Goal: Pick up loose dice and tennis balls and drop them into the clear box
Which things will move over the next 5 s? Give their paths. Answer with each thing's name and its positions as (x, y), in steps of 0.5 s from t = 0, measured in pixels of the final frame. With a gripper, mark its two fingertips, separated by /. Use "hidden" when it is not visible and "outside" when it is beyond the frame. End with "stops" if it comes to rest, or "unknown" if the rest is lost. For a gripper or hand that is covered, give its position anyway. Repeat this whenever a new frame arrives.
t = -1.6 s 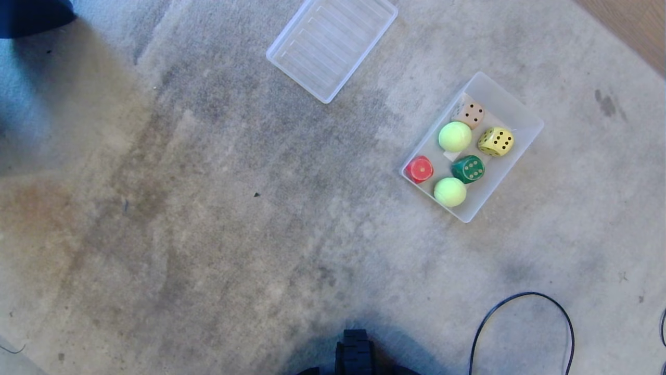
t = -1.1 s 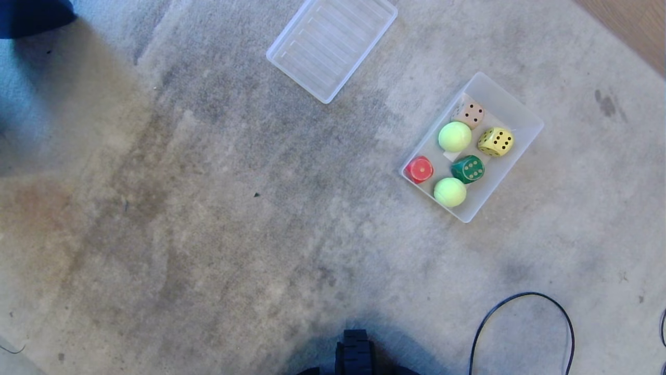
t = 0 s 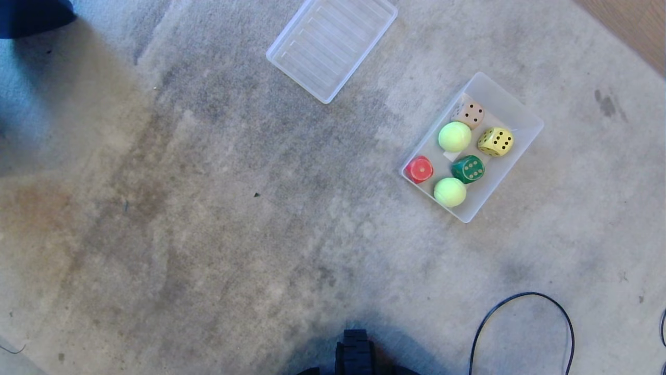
clear plastic lid: (333, 36) (333, 60) (333, 83) (333, 107) (334, 129) (334, 152) (334, 170) (335, 184) (335, 193) (336, 193) (364, 195)

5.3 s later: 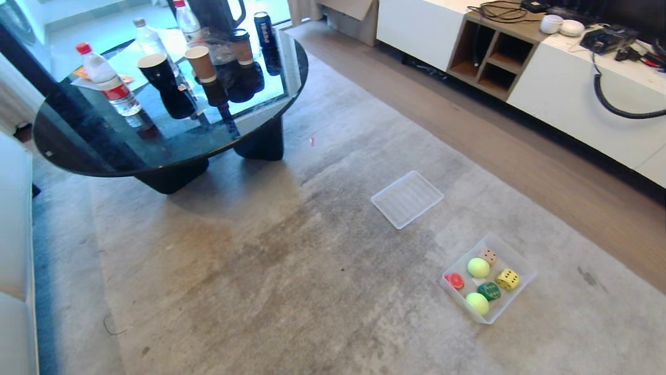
clear plastic lid: (407, 199) (415, 201) (422, 205) (426, 221) (433, 243) (439, 265) (439, 265) (439, 265) (439, 263) (441, 254) (446, 240)

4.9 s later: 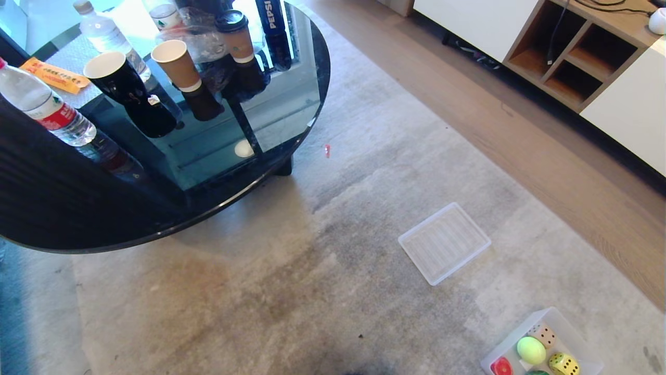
clear plastic lid: (444, 244) (450, 229) (456, 215) (466, 200) (476, 185) (487, 170) (498, 160) (507, 151) stops
robot's right gripper: outside outside outside outside outside outside outside outside outside (644, 256)/(645, 257) (561, 177)/(561, 177)

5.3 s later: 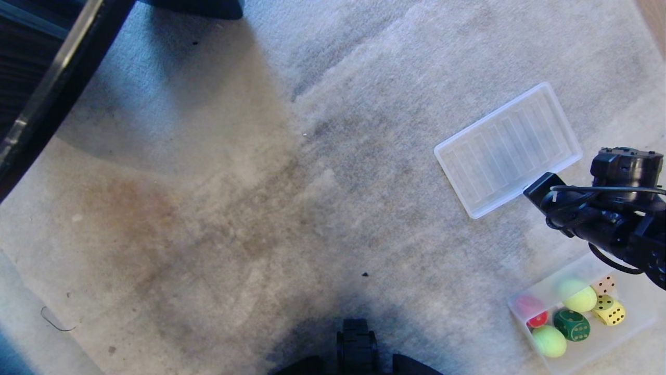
clear plastic lid: (507, 151) (507, 151) (507, 151) (507, 151) (507, 151) (507, 151) (509, 154) (511, 157) (514, 159) (520, 159) (522, 164)
robot's right gripper: (529, 190)/(535, 195) (512, 193)/(535, 216) (511, 183)/(536, 214) (512, 178)/(536, 213) (513, 178)/(538, 215) (511, 189)/(535, 227) (513, 201)/(527, 225) (517, 211)/(519, 213) (526, 206)/(527, 209) (533, 205)/(535, 207) (545, 205)/(547, 208)

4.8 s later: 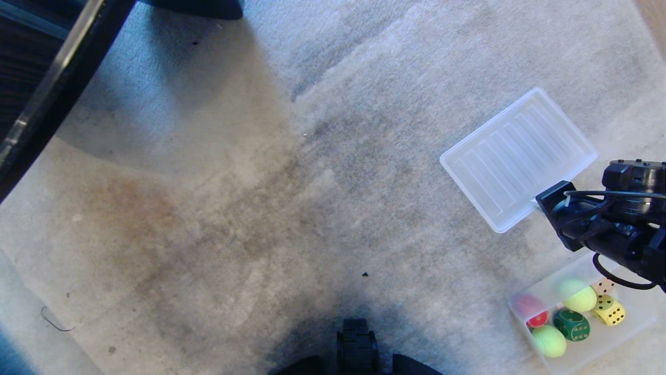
clear plastic lid: (518, 159) (529, 172) (559, 194) (602, 245) (617, 309) (610, 358) (613, 357) stops
robot's right gripper: (537, 204)/(539, 206) (558, 213)/(560, 216) (601, 229)/(604, 231) outside outside outside outside stops

